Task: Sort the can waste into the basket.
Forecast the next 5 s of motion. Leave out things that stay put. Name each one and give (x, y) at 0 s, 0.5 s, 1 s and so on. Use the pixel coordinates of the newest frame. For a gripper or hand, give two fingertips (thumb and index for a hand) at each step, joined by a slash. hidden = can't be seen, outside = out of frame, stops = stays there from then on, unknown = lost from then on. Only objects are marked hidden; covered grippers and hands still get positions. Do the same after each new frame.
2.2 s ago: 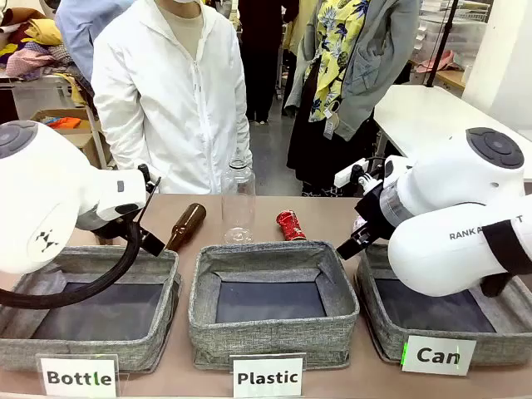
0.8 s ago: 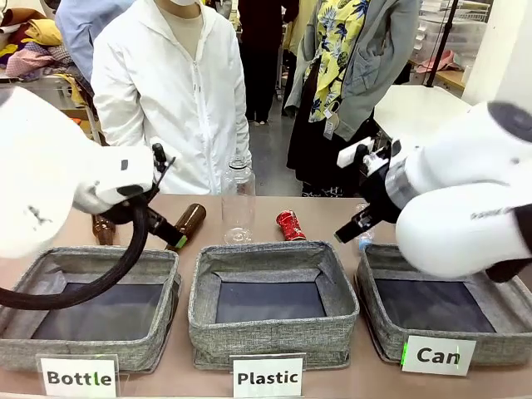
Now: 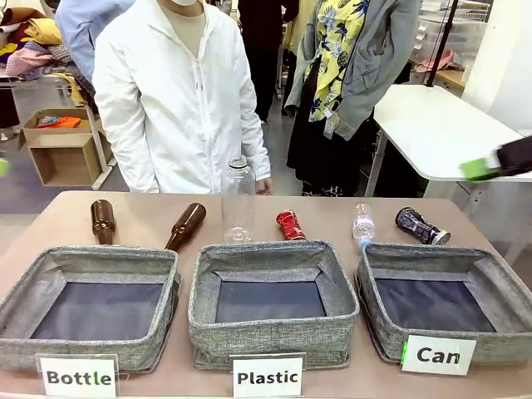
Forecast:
small plastic bottle with blue cap: (363, 227) (363, 227) (351, 213) (336, 195) (316, 179) (278, 204) (269, 272) (275, 293) (283, 296) stops
hand on the right: (260, 192)/(267, 198) (318, 180)/(326, 185) (323, 179)/(335, 182) (314, 181)/(330, 180) (301, 178)/(322, 177) (273, 188)/(293, 193) (267, 237)/(283, 245) (281, 181)/(287, 187) outside outside outside
robot's left gripper: (11, 174)/(11, 162) outside outside stops
robot's right gripper: (468, 179)/(458, 172) outside outside outside/(512, 183) (487, 202)/(450, 197) outside (511, 205)/(477, 199) (469, 208)/(436, 217) (470, 206)/(437, 215) (443, 195)/(425, 212) (422, 211)/(410, 228)

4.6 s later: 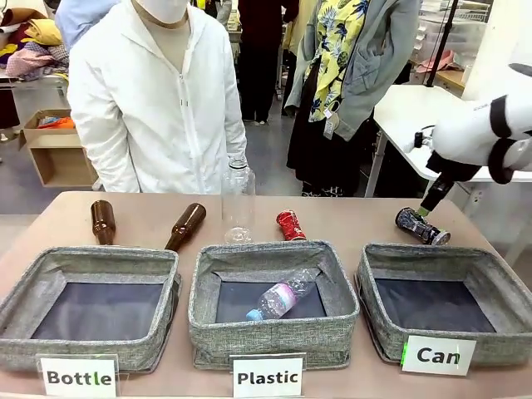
small plastic bottle with blue cap: (283, 296) (283, 296) (283, 296) (283, 296) (283, 296) (283, 296) (283, 296) (283, 296) (287, 299) (292, 303) (293, 307)
large clear plastic bottle: (238, 202) (238, 202) (238, 202) (238, 202) (238, 202) (238, 202) (234, 199) (226, 193) (238, 217) (254, 248) (269, 275)
dented black can: (422, 227) (422, 227) (422, 227) (421, 227) (423, 222) (431, 211) (437, 217) (443, 249) (437, 268) (428, 282) (421, 293)
hand on the left: outside outside outside outside (218, 160)/(221, 173) (234, 158)/(232, 176) (234, 152)/(230, 174) (210, 140)/(210, 165) (222, 162)/(225, 187) (243, 194)/(248, 216) (254, 212)/(261, 230)
robot's right gripper: (435, 195)/(420, 214) (422, 214)/(410, 230) (421, 222)/(410, 236) (417, 228)/(412, 234) (416, 228)/(412, 234) (422, 217)/(417, 223) (435, 214)/(432, 223) (430, 255)/(436, 268) (433, 248)/(450, 273) (432, 245)/(452, 275) (421, 236)/(433, 263)

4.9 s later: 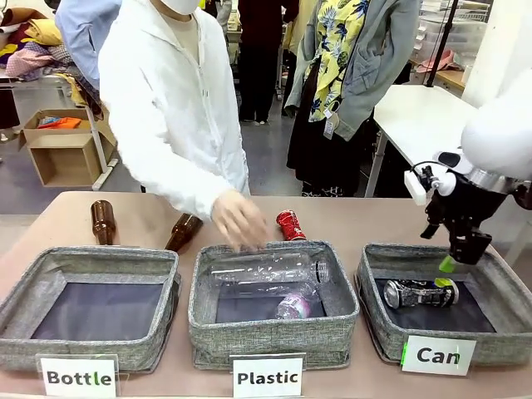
small plastic bottle with blue cap: (295, 306) (286, 313) (280, 317) stops
large clear plastic bottle: (268, 273) (274, 283) (278, 288) stops
brown glass bottle: (185, 228) (185, 228) (185, 228) (185, 228) (185, 228) (185, 228) (188, 229) (188, 223) (176, 219) (158, 238) (141, 258)
hand on the left: (259, 219)/(267, 239) (232, 182)/(236, 195) (218, 158)/(220, 168) (220, 158)/(223, 168) (220, 159)/(222, 168) (200, 181)/(203, 193) (192, 204)/(196, 217) (197, 205)/(203, 218) (192, 189)/(198, 202) (196, 181)/(201, 193) (199, 172)/(205, 184)
robot's right gripper: (426, 239)/(442, 269) (403, 212)/(409, 219) (414, 180)/(428, 158) (414, 178)/(430, 154) (414, 179)/(429, 155) (414, 179)/(429, 155) (412, 181)/(425, 157) (342, 178)/(329, 152) (322, 197)/(298, 181) (310, 204)/(285, 190) (307, 201)/(283, 185)

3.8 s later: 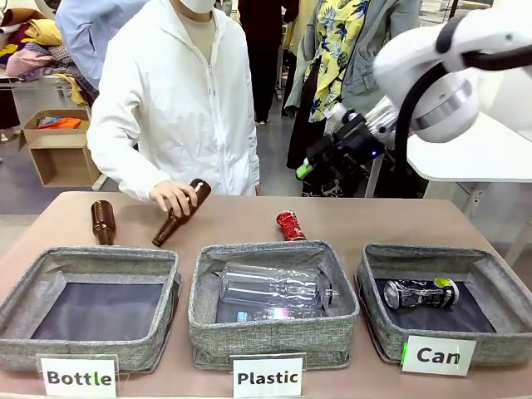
brown glass bottle: (183, 211) (165, 231) (148, 250) (130, 269) (113, 289) (95, 308) (77, 327) stops
brown glass bottle: (103, 225) (103, 225) (103, 225) (103, 225) (103, 225) (103, 225) (103, 225) (103, 225) (103, 225) (103, 225) (125, 196)
hand on the left: (190, 192)/(196, 205) (194, 184)/(200, 196) (198, 176)/(204, 188) (202, 168)/(207, 179) (205, 159)/(211, 170) (209, 151)/(215, 161) (213, 143)/(219, 152) (214, 146)/(217, 156) (166, 169)/(167, 184) (116, 219)/(86, 228) (123, 176)/(112, 200)
robot's right gripper: (322, 194)/(298, 177) (321, 201)/(296, 186) (305, 202)/(282, 187) (303, 208)/(275, 193) (298, 222)/(266, 212) (301, 224)/(268, 216) (304, 221)/(271, 215) (305, 227)/(272, 221) (309, 229)/(276, 225) (303, 235)/(285, 233) (297, 236)/(288, 235)

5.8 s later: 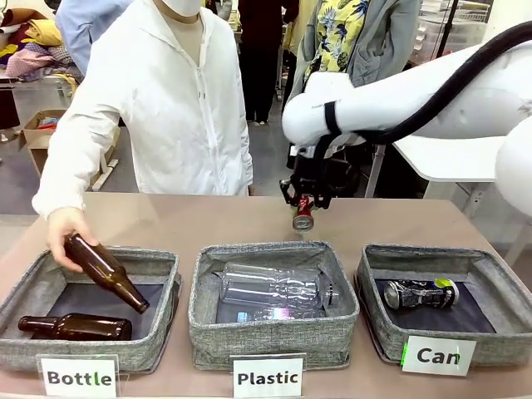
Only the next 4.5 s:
dented red can: (304, 212) (347, 228) (390, 243) (427, 259) (433, 285) (430, 323) (437, 321) (439, 325) stops
brown glass bottle: (104, 271) (103, 281) (102, 291) (101, 299) stops
hand on the left: (96, 244)/(81, 269) (137, 214)/(129, 235) (179, 185)/(178, 200) (213, 161)/(218, 172) (217, 162)/(222, 172) (217, 166)/(221, 176) (223, 167)/(225, 176) outside outside outside
robot's right gripper: (303, 219)/(294, 218) (356, 206)/(348, 206) (393, 233)/(390, 235) (427, 269)/(429, 276) (424, 263)/(438, 290) (427, 265)/(439, 289) (403, 264)/(402, 273) (398, 235)/(401, 209) (402, 228)/(412, 193) (399, 231)/(408, 197)

